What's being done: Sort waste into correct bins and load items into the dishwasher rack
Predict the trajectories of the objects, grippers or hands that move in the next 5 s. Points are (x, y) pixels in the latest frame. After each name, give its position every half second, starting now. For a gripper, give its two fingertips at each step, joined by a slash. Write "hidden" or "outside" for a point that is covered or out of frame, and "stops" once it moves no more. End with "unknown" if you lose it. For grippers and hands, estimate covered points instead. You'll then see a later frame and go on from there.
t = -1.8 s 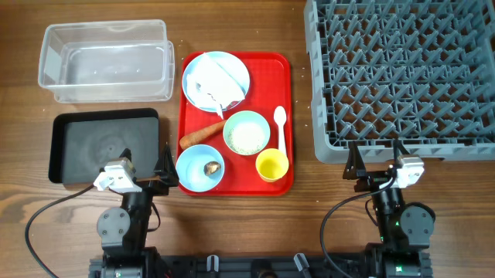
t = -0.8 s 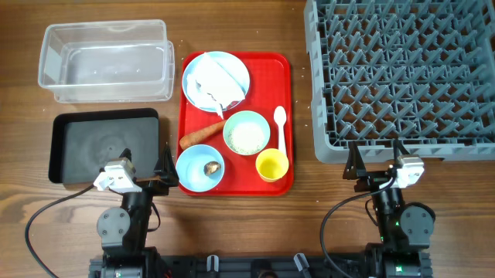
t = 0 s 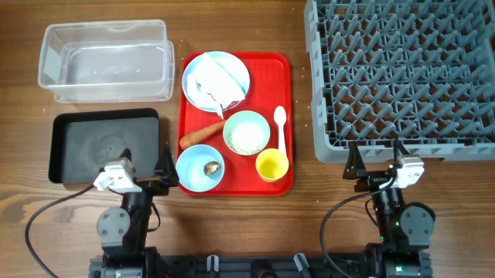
white napkin: (216, 82) (216, 82) (216, 82) (216, 82) (216, 82) (216, 82) (216, 83) (215, 90) (214, 85) (188, 76) (145, 69)
red wrapper: hidden hidden hidden hidden hidden hidden hidden (223, 96) (221, 90) (200, 81) (165, 73)
robot's left gripper: (129, 149)/(166, 145) (129, 149)/(166, 145) (129, 149)/(166, 145) (131, 149)/(167, 145) (136, 136)/(175, 142) (149, 83)/(187, 85) (201, 71)/(235, 71) (195, 91)/(226, 83) (209, 85)/(209, 85) (163, 23)/(163, 23) (92, 38)/(122, 16)
robot's right gripper: (353, 142)/(394, 140) (353, 142)/(394, 140) (353, 142)/(394, 140) (354, 139)/(394, 134) (350, 136)/(394, 118) (332, 103)/(368, 89) (325, 105)/(357, 98) stops

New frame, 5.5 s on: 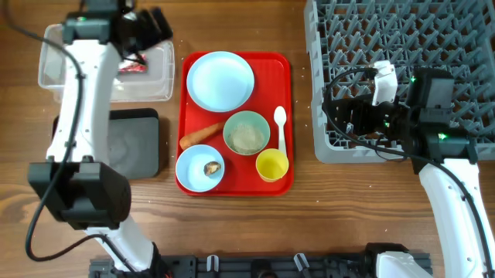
light blue plate: (220, 81) (220, 81) (220, 81) (220, 81) (220, 81) (220, 81) (220, 81) (220, 81) (215, 70) stops
carrot: (203, 134) (203, 134) (203, 134) (202, 133) (200, 131) (200, 131) (200, 131) (200, 130) (198, 119) (140, 139) (116, 154)
robot's left gripper: (131, 46)/(166, 29) (194, 101)/(233, 96) (201, 120)/(237, 120) (192, 125)/(224, 130) (188, 126)/(217, 131) (183, 122)/(210, 125) (185, 126)/(209, 132) (194, 134)/(208, 139) (198, 126)/(201, 127) (155, 117)/(159, 117) (106, 155)/(107, 152)

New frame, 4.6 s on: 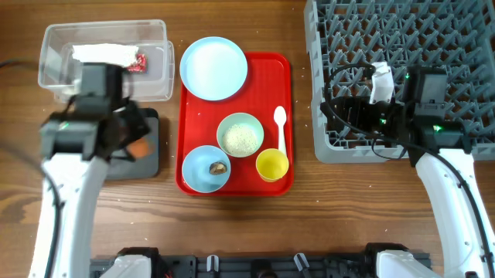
carrot: (126, 145) (113, 157) (111, 163) stops
green bowl: (240, 135) (240, 135) (240, 135) (240, 135) (240, 135) (240, 135) (237, 130) (213, 126) (175, 124) (136, 121) (120, 118)
white rice: (240, 140) (240, 140) (240, 140) (240, 140) (240, 140) (240, 140) (237, 136) (213, 132) (174, 129) (135, 127) (119, 131)
robot's left gripper: (122, 128)/(126, 126) (110, 158)/(111, 155) (111, 168)/(116, 134) (177, 116)/(208, 106) (233, 103)/(267, 110) (255, 126)/(272, 131) (257, 132)/(262, 134) (256, 130)/(256, 130) (257, 108)/(257, 108) (156, 108)/(156, 108) (115, 111)/(115, 111)

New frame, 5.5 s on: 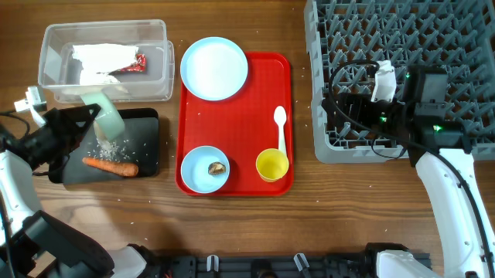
green bowl: (104, 114) (91, 112) (83, 111) (83, 111) (84, 112) (112, 100) (125, 92) (153, 95) (233, 105) (245, 107) (248, 108)
robot's left gripper: (99, 106)/(99, 106) (84, 103)/(84, 103) (71, 105)/(71, 105) (69, 103)/(69, 103) (70, 103)/(70, 103) (114, 91)/(114, 91) (95, 85)/(95, 85) (183, 77)/(183, 77) (262, 113)/(262, 113) (245, 122)/(259, 130) (222, 156)/(234, 157)

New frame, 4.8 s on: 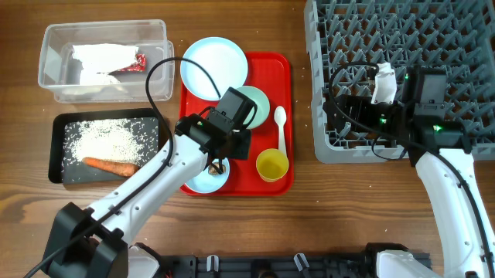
blue bowl: (206, 169) (205, 167) (190, 156) (158, 139) (141, 126) (124, 116) (102, 123) (97, 118) (140, 113) (201, 136) (215, 147)
brown food scrap: (217, 168) hidden hidden hidden hidden hidden hidden (105, 151) stops
robot's left gripper: (229, 143)/(242, 145) (219, 160)/(230, 160) (223, 160)/(223, 160) (165, 123)/(165, 123) (124, 114)/(124, 114) (120, 103)/(120, 103) (78, 112)/(78, 112) (75, 114)/(75, 114) (154, 94)/(154, 94) (224, 135)/(224, 136) (236, 154)/(239, 155)

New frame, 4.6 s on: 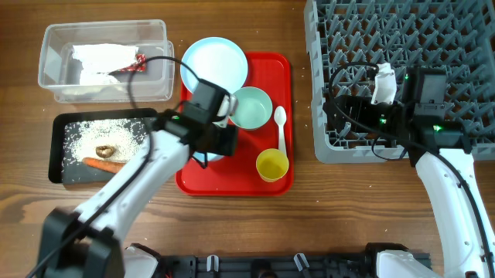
blue bowl: (209, 141) (217, 148) stops
yellow cup: (272, 164) (272, 164) (272, 164) (272, 164) (272, 164) (272, 164) (262, 152) (250, 129) (238, 105) (247, 106) (262, 102)
robot's left gripper: (229, 141)/(229, 141) (231, 153)/(244, 157) (229, 140)/(253, 148) (198, 108)/(232, 111) (194, 117)/(223, 115) (244, 157)/(267, 169) (258, 163)/(258, 163) (222, 91)/(222, 91) (220, 92)/(220, 92) (238, 100)/(238, 100) (217, 85)/(220, 92)
robot's right gripper: (325, 106)/(356, 107) (325, 106)/(357, 107) (326, 105)/(358, 106) (308, 111)/(337, 107) (284, 127)/(312, 122) (308, 112)/(339, 115) (309, 112)/(340, 115) (282, 97)/(304, 83) (261, 122)/(264, 90) (252, 121)/(253, 99) (256, 114)/(265, 99)

